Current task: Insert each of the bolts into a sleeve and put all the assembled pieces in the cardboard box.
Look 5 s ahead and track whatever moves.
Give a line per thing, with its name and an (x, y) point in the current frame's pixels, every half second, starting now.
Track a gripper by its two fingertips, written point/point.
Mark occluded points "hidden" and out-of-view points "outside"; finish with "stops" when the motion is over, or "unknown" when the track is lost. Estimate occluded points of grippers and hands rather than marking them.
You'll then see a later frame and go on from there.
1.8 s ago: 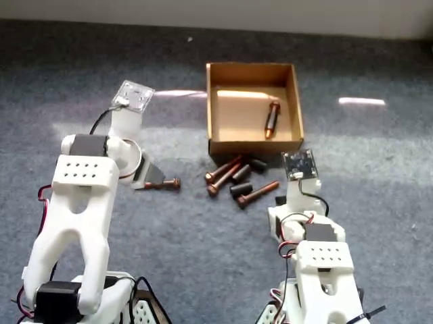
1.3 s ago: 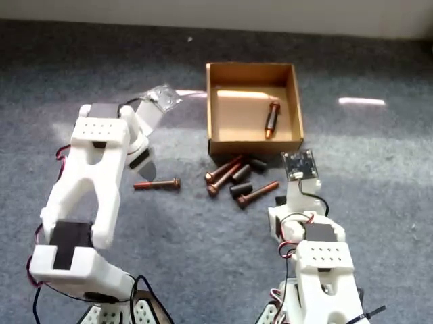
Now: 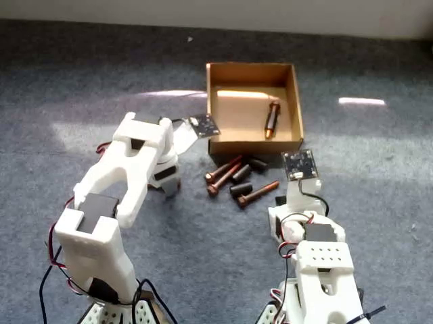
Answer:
copper bolt: (157, 184) hidden (160, 169) (164, 160) (169, 149) (173, 138) (172, 123) (164, 114) (199, 130) (211, 136) (217, 144)
black sleeve: (283, 205) (282, 207) (282, 207) (283, 204) (283, 200) (283, 197) (250, 184) (241, 162) (236, 164) (227, 168) (228, 168)
left gripper: (170, 196)/(161, 176) (169, 186)/(167, 180) (169, 172)/(167, 165) (172, 157)/(167, 152) (175, 143)/(168, 140) (178, 128)/(168, 128) (173, 106)/(160, 109) (163, 98)/(145, 105) (200, 115)/(181, 119) (213, 122)/(194, 125) (221, 131)/(201, 134)
right gripper: (277, 205)/(290, 204) (276, 206)/(289, 205) (276, 206)/(289, 205) (276, 204)/(289, 203) (276, 202)/(290, 200) (276, 200)/(291, 198) (244, 187)/(257, 182) (231, 167)/(250, 162) (227, 170)/(245, 164) (217, 176)/(235, 166) (219, 175)/(236, 165)

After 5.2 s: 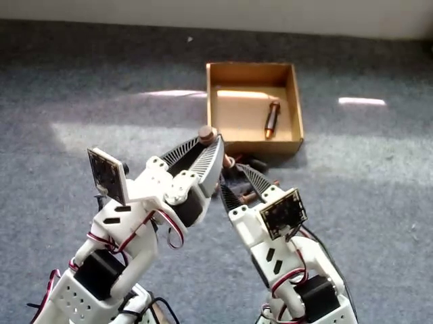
copper bolt: (216, 147) (220, 159) (224, 170) (244, 172) (257, 165) (261, 168) (262, 158) (260, 138) (261, 113) (264, 109) (266, 117)
black sleeve: (229, 167) (228, 170) (226, 172) (244, 169) (257, 161) (261, 164) (261, 153) (260, 133) (260, 107) hidden hidden
left gripper: (221, 135)/(201, 137) (226, 148)/(206, 148) (231, 160)/(212, 158) (235, 169)/(202, 161) (187, 153)/(160, 154) (150, 173)/(137, 174) (136, 182)/(129, 181) (135, 177)/(127, 176) stops
right gripper: (221, 173)/(237, 165) (220, 175)/(236, 167) (219, 177)/(235, 168) (235, 167)/(253, 163) (248, 158)/(266, 155) (253, 162)/(271, 159) (253, 153)/(271, 150) (251, 135)/(269, 132) (252, 112)/(269, 108) (255, 107)/(271, 103) (255, 113)/(276, 109)

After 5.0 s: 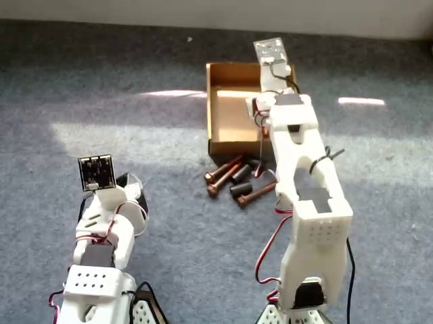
copper bolt: (266, 117) (275, 122) hidden hidden hidden (282, 122) (282, 122) (282, 122) (282, 122) hidden hidden
black sleeve: (241, 190) (241, 190) (241, 190) (241, 190) (241, 190) (241, 190) (241, 190) (241, 190) (241, 192) (242, 198) (244, 205)
copper bolt: (258, 194) (258, 194) (258, 194) (258, 194) (258, 194) (258, 194) (258, 194) (258, 194) (259, 195) (263, 199) (266, 203)
right gripper: (255, 113)/(276, 109) (261, 108)/(285, 105) (268, 120)/(293, 117) (256, 146)/(280, 148) (238, 175)/(260, 180) (234, 178)/(256, 180) (231, 172)/(252, 180) (231, 172)/(250, 180) (234, 172)/(250, 179) (240, 172)/(255, 177) (245, 172)/(260, 175)

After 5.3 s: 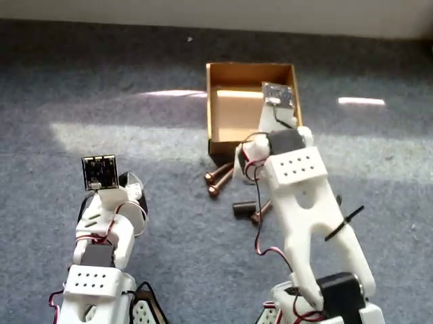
copper bolt: (225, 180) (225, 180) (225, 180) (225, 180) (225, 180) (223, 182) (218, 186) (208, 189) (182, 181) (177, 181) (177, 181)
black sleeve: hidden hidden (263, 192) (271, 188) (288, 182) (293, 181) stops
left gripper: (134, 174)/(127, 173) (132, 178)/(126, 176) (129, 177)/(122, 175) (136, 171)/(128, 169) (173, 174)/(159, 172) (204, 182)/(188, 179) (205, 186)/(194, 182) (199, 187)/(192, 184) (170, 177)/(160, 175) (166, 163)/(148, 167) (171, 166)/(151, 180)
right gripper: (249, 171)/(262, 174) (252, 185)/(267, 187) (254, 193)/(270, 195) (262, 188)/(279, 191) (278, 181)/(295, 186) (283, 180)/(301, 185) stops

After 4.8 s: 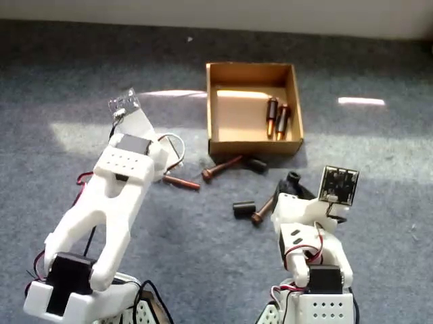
copper bolt: (177, 181) (177, 181) (177, 181) (174, 186) (171, 182) (170, 170) (183, 161) (183, 159) (191, 156) (200, 154) (207, 154)
black sleeve: (292, 181) (292, 181) (292, 181) (292, 181) (292, 181) (292, 182) (287, 185) (272, 185) (252, 180) (232, 174) (221, 172)
left gripper: (169, 164)/(149, 178) (174, 168)/(154, 185) (172, 169)/(160, 190) (169, 174)/(161, 182) (166, 170)/(159, 175) (168, 157)/(160, 161) (183, 146)/(174, 150) (185, 148)/(175, 151) (195, 146)/(182, 147) (205, 143)/(190, 144) (213, 144)/(197, 143)
right gripper: (282, 180)/(300, 185) (282, 180)/(300, 185) (282, 180)/(300, 185) (282, 180)/(300, 185) (282, 180)/(300, 185) (282, 181)/(299, 186) (277, 185)/(294, 188) (262, 186)/(280, 187) (243, 183)/(260, 180) (223, 179)/(241, 173) (212, 178)/(228, 168)

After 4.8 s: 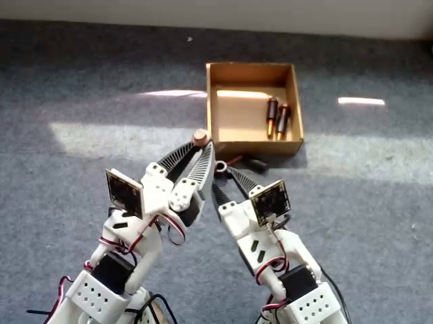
copper bolt: (205, 153) (210, 157) (214, 160) (218, 169) (221, 179) (239, 178) (259, 165) (279, 151) (282, 121) (280, 96) (277, 107)
black sleeve: (221, 171) (221, 173) (221, 175) (221, 175) (221, 176) (239, 173) (259, 160) (279, 147) (281, 117) (279, 93) (277, 103)
left gripper: (211, 142)/(195, 142) (216, 146)/(199, 145) (219, 150)/(202, 148) (221, 157)/(201, 152) (222, 163)/(198, 157) (168, 146)/(165, 146) (156, 156)/(152, 155) (144, 166)/(139, 165) (144, 169)/(139, 168) stops
right gripper: (212, 177)/(229, 168) (212, 179)/(228, 168) (212, 180)/(227, 168) (212, 181)/(227, 168) (212, 181)/(227, 169) (230, 178)/(247, 168) (249, 164)/(267, 157) (268, 149)/(287, 146) (271, 118)/(290, 116) (270, 92)/(288, 90) (267, 103)/(287, 100)

